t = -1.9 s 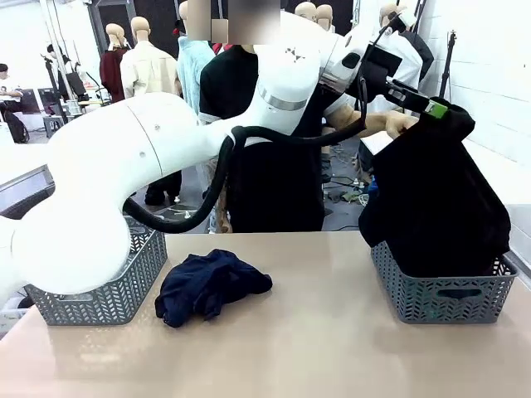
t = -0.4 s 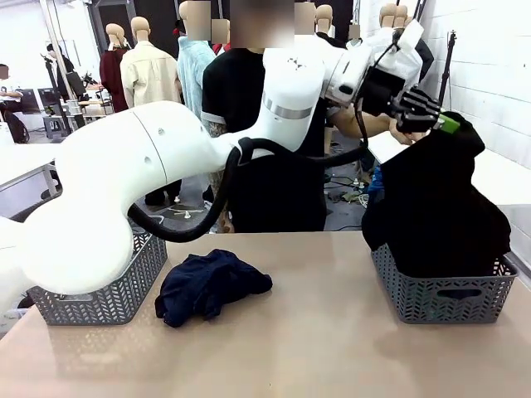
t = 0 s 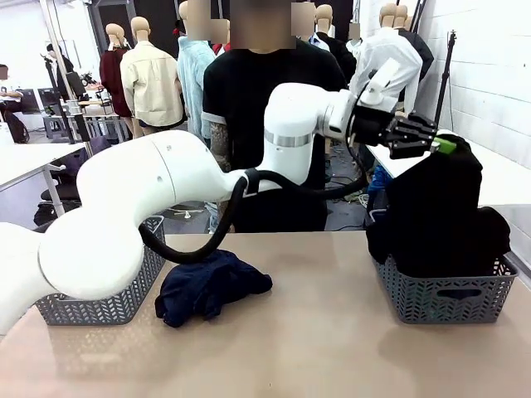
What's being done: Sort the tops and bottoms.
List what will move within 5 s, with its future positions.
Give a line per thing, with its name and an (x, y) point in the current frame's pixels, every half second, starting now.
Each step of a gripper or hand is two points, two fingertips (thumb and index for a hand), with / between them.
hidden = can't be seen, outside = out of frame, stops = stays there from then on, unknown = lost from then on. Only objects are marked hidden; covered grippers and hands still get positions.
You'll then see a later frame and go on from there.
black garment: (438, 216) (441, 234) (441, 250) stops
hand on the right: (412, 145)/(427, 148) (412, 145)/(429, 148) (412, 147)/(426, 150) (409, 147)/(423, 151) (410, 147)/(423, 151) (411, 147)/(425, 150) (411, 147)/(425, 151) (410, 148)/(424, 151) (410, 148)/(424, 152) (398, 165)/(409, 174) (369, 196)/(378, 209)
robot's left gripper: (462, 149)/(463, 146) (452, 192)/(452, 190) (427, 242)/(427, 241) (426, 254)/(426, 253) (426, 253)/(426, 248) (421, 231)/(420, 221) (392, 200)/(387, 188) (348, 148)/(329, 135) (326, 155)/(302, 144) (329, 153)/(305, 141) (265, 142)/(240, 132)

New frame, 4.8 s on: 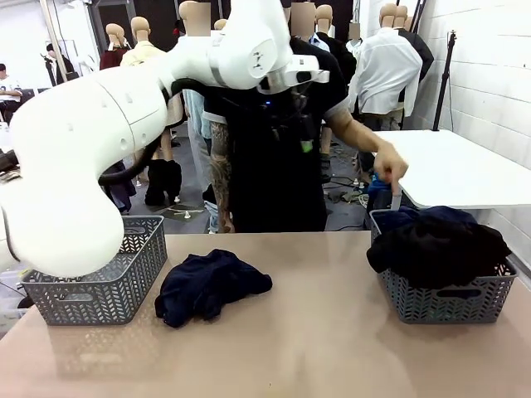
hand on the right: (385, 181)/(395, 195) (345, 219)/(352, 230) (330, 234)/(337, 245) (329, 234)/(336, 245) (327, 234)/(334, 245) stops
robot's left gripper: (304, 150)/(280, 139) (216, 132)/(187, 126) (164, 159)/(130, 156) (171, 155)/(138, 153) (106, 172)/(70, 176) (87, 208)/(52, 215) (82, 199)/(46, 206) stops
robot's right gripper: outside outside outside outside outside outside outside/(498, 140) (412, 157)/(390, 177) (424, 147)/(400, 166) (342, 146)/(334, 168) (278, 179)/(272, 198)

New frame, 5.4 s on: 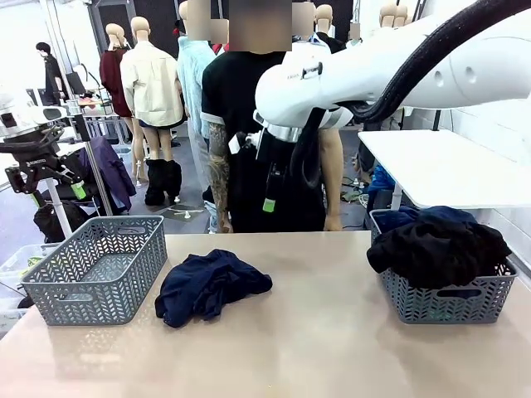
navy blue garment: (208, 286) (208, 286) (208, 286) (208, 286) (208, 287) (208, 288) (208, 288) (208, 288) (208, 282) (220, 257) (238, 221)
robot's right gripper: (274, 193)/(270, 210) (263, 197)/(259, 216) (226, 233)/(225, 254) (228, 240)/(228, 261) (225, 256)/(225, 274) (224, 263)/(225, 279) (222, 271)/(222, 278) (221, 273)/(222, 275) (221, 267)/(220, 269) (224, 228)/(223, 230) (247, 166)/(246, 169)

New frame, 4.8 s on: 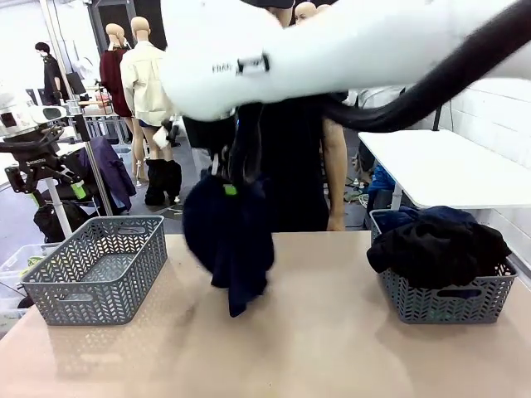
navy blue garment: (231, 235) (249, 201) (248, 200) (247, 203) (247, 204) (248, 203) (248, 204) (247, 204) (276, 167) (360, 157) (410, 149)
hand on the right: (328, 234)/(334, 245) (328, 234)/(334, 245) (327, 234)/(334, 245) (336, 233)/(347, 240) (383, 189)/(395, 192) (409, 151)/(420, 151) (404, 146)/(414, 146) (403, 146)/(413, 147) (406, 143)/(416, 143) stops
robot's right gripper: (236, 191)/(235, 193) (253, 117)/(250, 119) (252, 127)/(249, 130) (252, 126)/(249, 128) (252, 125)/(250, 128) (252, 125)/(250, 128) (252, 125)/(250, 128) (252, 126)/(250, 128) (282, 94)/(279, 96) (381, 53)/(376, 55) (442, 66)/(437, 67)

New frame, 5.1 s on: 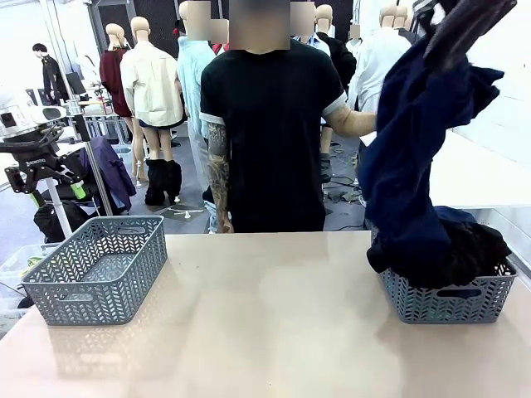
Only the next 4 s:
navy blue garment: (418, 148) (452, 157) (472, 159) (469, 161) (459, 180) (455, 200) (455, 211) (455, 217) (455, 223)
robot's right gripper: (457, 59)/(452, 60) (516, 57)/(510, 57) (508, 70)/(503, 70) (513, 66)/(508, 66) (475, 98)/(471, 97) (464, 147)/(460, 147) (452, 171)/(447, 171) (474, 159)/(447, 159) (495, 134)/(446, 137)

